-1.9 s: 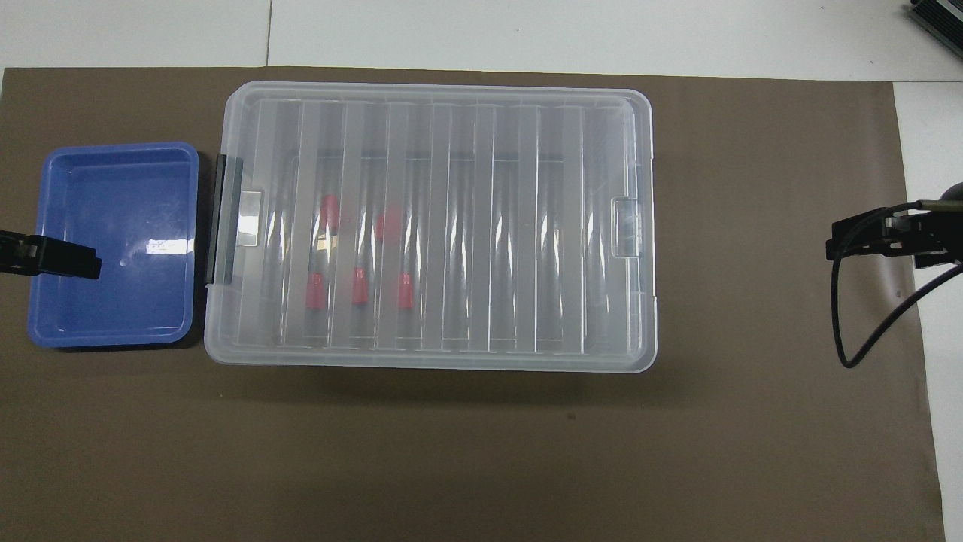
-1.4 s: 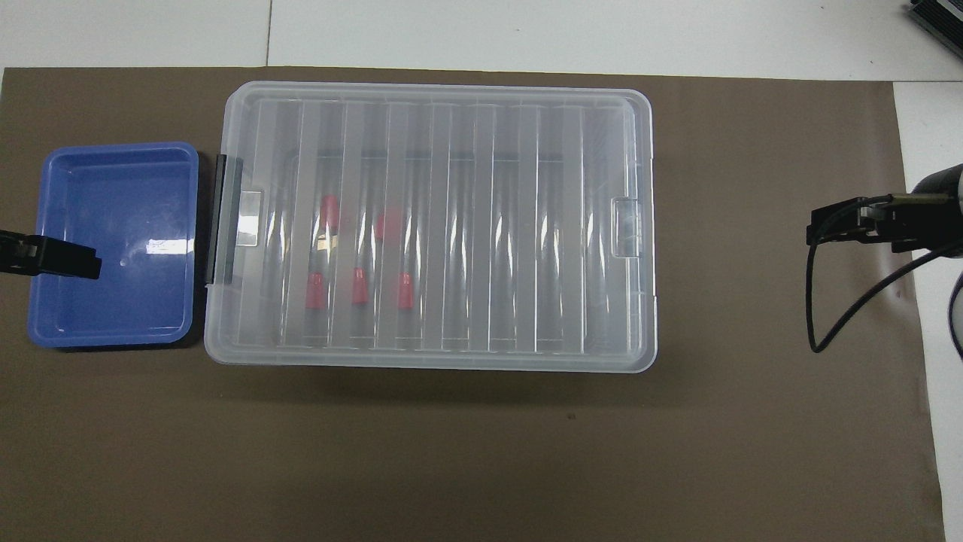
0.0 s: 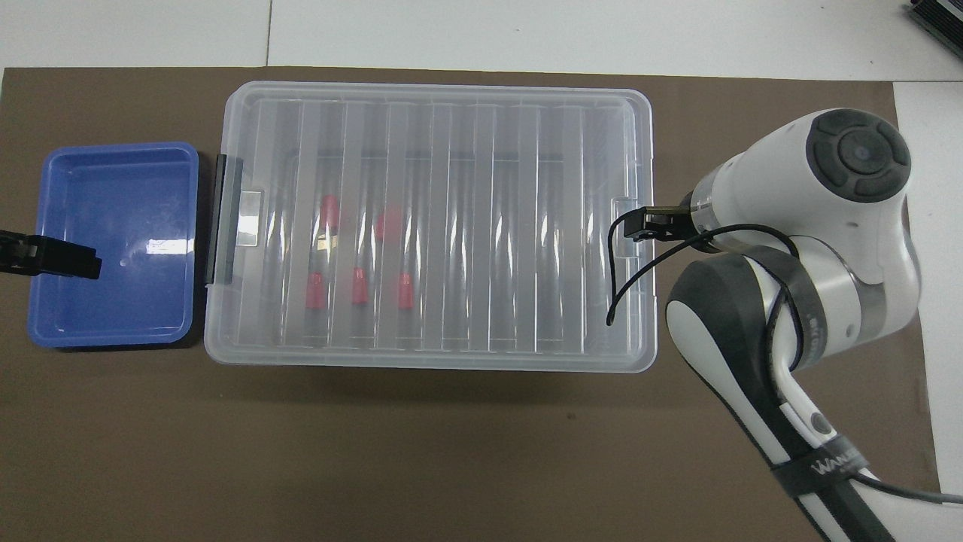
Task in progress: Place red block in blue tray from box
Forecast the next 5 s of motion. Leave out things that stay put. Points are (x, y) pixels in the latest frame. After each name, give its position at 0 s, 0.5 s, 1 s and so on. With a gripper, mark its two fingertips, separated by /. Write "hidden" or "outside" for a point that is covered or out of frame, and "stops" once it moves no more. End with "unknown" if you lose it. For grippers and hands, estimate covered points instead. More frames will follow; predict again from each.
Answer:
clear plastic lid: (435, 224) (435, 224) (443, 224) (474, 224) (523, 224) (575, 227) (597, 228) (611, 229) stops
robot's left gripper: (84, 269)/outside (84, 269)/outside (84, 269)/outside (84, 269)/outside (84, 269)/outside (84, 269)/outside (164, 221)/(79, 243) (277, 196)/(207, 217) (324, 183)/(261, 196) (346, 196)/(288, 201) (349, 210)/(295, 214)
robot's right gripper: (703, 239)/(640, 235) (690, 240)/(629, 237) (703, 237)/(642, 236) (735, 229)/(674, 233) (780, 221)/(720, 233) (828, 219)/(770, 238) (861, 220)/(807, 245) (865, 221)/(808, 245) (874, 239)/(805, 248) (871, 243)/(795, 240) (894, 245)/(811, 238)

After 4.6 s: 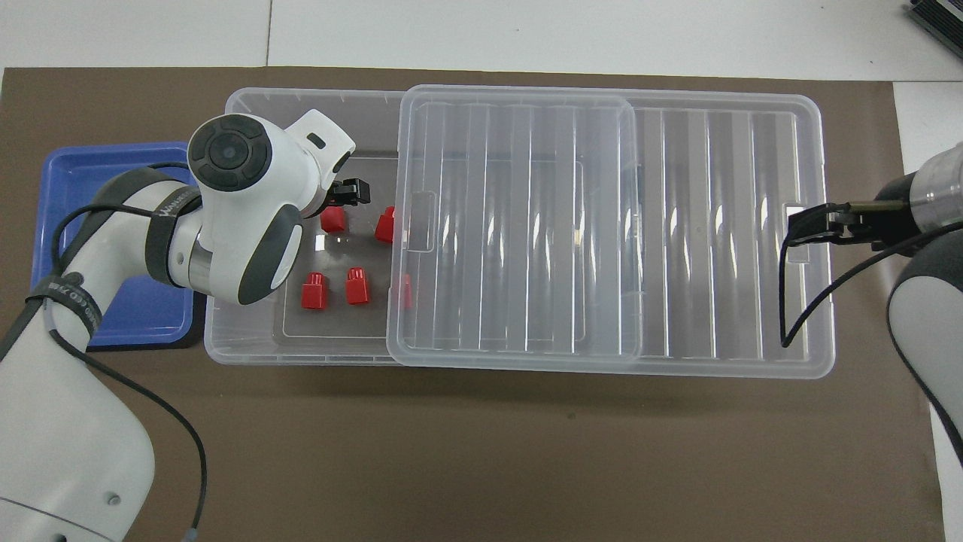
red block: (331, 214) (331, 214) (331, 214) (335, 215) (334, 215) (320, 207) (225, 211) (132, 208) (85, 206) (99, 228) (115, 236)
robot's left gripper: (348, 198)/(291, 202) (349, 210)/(296, 214) (354, 210)/(301, 214) (354, 212)/(307, 215) (341, 214)/(322, 215) (330, 202)/(309, 205) (278, 214)/(253, 219) (127, 210)/(100, 209) (106, 203)/(81, 201) (107, 234)/(85, 234) (126, 239)/(105, 238)
robot's right gripper: (872, 241)/(794, 238) (895, 247)/(811, 239) (894, 256)/(810, 249) (890, 260)/(807, 253) (891, 261)/(807, 254) (892, 262)/(809, 254) (882, 254)/(816, 247) (870, 235)/(868, 235) (867, 223)/(866, 222) (851, 207)/(850, 206) (832, 207)/(831, 207)

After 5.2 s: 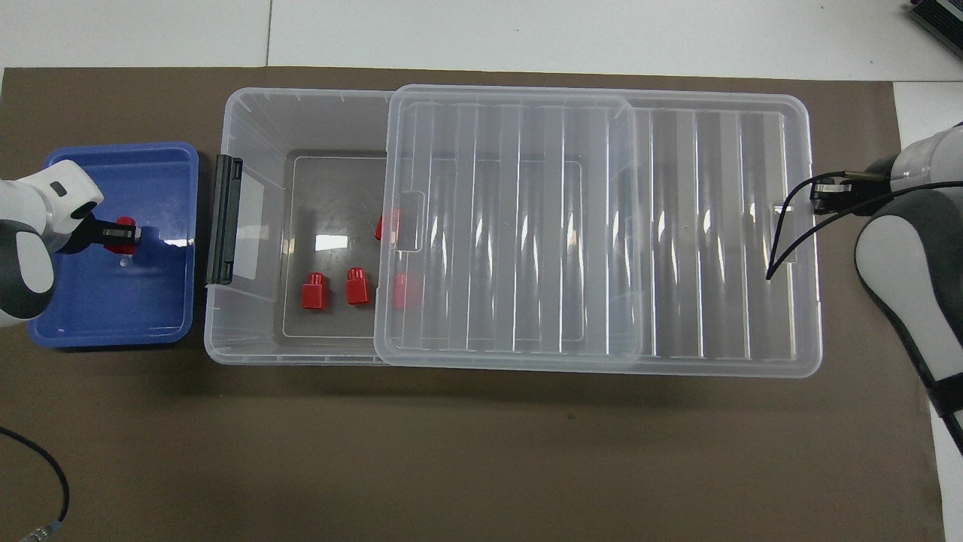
clear plastic lid: (599, 229) (550, 227) (485, 226) (440, 224) stops
robot's left gripper: (128, 239)/(108, 238) (137, 239)/(118, 240) (142, 239)/(113, 239) (137, 233)/(107, 233) (96, 217)/(61, 217) (86, 221)/(16, 221) (76, 272)/outside (113, 262)/(32, 249) (117, 243)/(34, 229) (99, 239)/(15, 226) (99, 239)/(14, 226)
robot's right gripper: (815, 207)/(815, 207) (769, 210)/(768, 210) (706, 218)/(705, 218) (665, 226)/(664, 226) (660, 229)/(660, 229) (687, 234)/(686, 234) (764, 243)/(748, 242) (868, 252)/(794, 244) (905, 253)/(822, 240) (898, 260)/(814, 246) (900, 269)/(815, 260)

